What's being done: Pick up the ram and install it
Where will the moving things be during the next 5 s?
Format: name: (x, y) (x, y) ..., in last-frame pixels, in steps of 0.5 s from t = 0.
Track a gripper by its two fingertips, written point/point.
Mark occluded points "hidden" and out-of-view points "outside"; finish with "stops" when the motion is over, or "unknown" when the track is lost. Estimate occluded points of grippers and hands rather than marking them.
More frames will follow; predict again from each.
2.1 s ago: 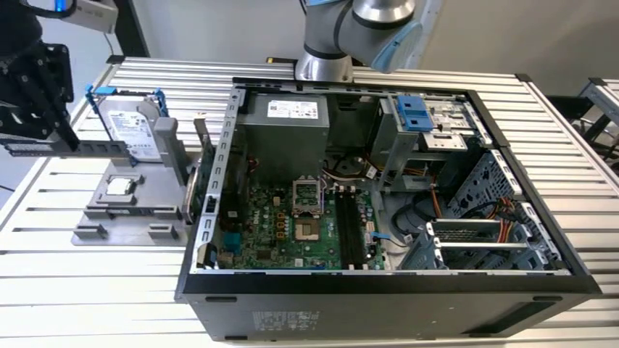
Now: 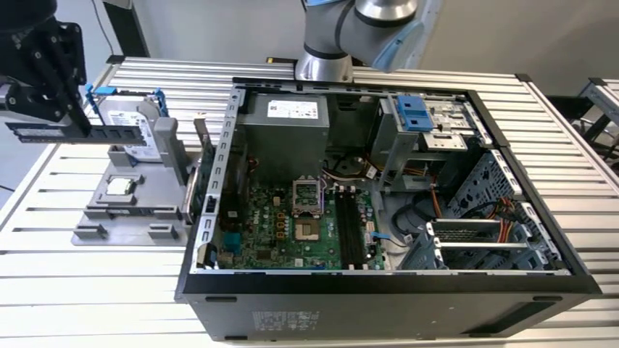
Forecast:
RAM stick: (77, 133) (94, 134) (111, 134) (127, 134) (144, 134) (167, 135) (183, 135) (203, 136) (224, 136) (237, 137) (250, 137)
gripper: (82, 131)/(82, 131) (100, 131)/(100, 131) (117, 131)/(117, 131) (134, 132)/(134, 132) (151, 132)/(151, 132) (170, 132)/(170, 132) (190, 133)/(190, 133) (211, 133)/(211, 133) (230, 134)/(230, 134) (244, 134)/(244, 134) (255, 134)/(255, 134)

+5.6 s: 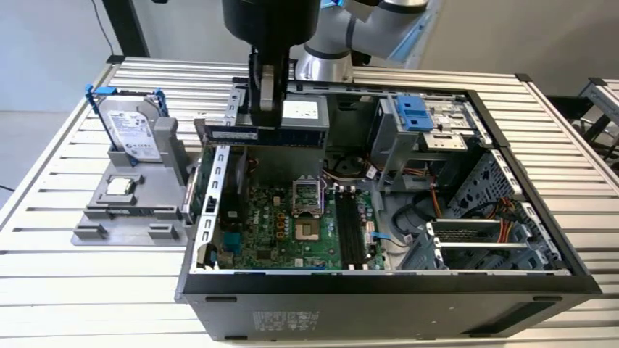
RAM stick: (266, 137) (281, 137) (296, 137) (309, 138) (324, 139) (338, 139) (349, 139) (365, 140) (374, 141) (383, 141) (388, 141)
gripper: (275, 135)/(275, 135) (289, 135)/(289, 135) (302, 136)/(302, 136) (313, 136)/(313, 136) (325, 137)/(325, 137) (340, 137)/(340, 137) (355, 138)/(355, 138) (367, 138)/(367, 138) (376, 139)/(376, 139) (385, 139)/(385, 139) (390, 139)/(390, 139)

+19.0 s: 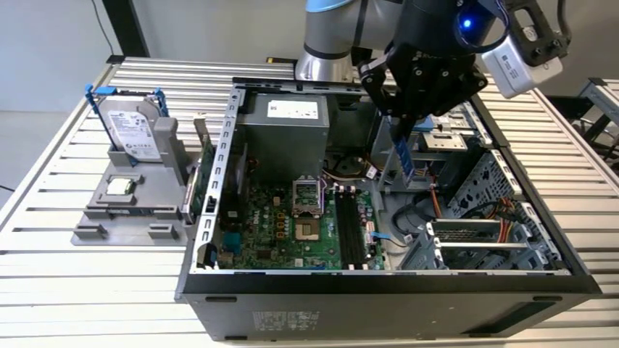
RAM stick: (399, 141) (397, 145) (396, 149) (395, 153) (394, 154) (394, 155) (393, 156) (392, 158) (391, 164) (389, 169) (388, 171)
gripper: (398, 135)/(398, 135) (397, 140)/(397, 140) (395, 144)/(395, 144) (394, 147)/(394, 147) (394, 148)/(394, 148) (394, 148)/(394, 148) (394, 149)/(394, 149) (392, 153)/(392, 153) (390, 158)/(390, 158) (388, 163)/(388, 163) (388, 166)/(388, 166)

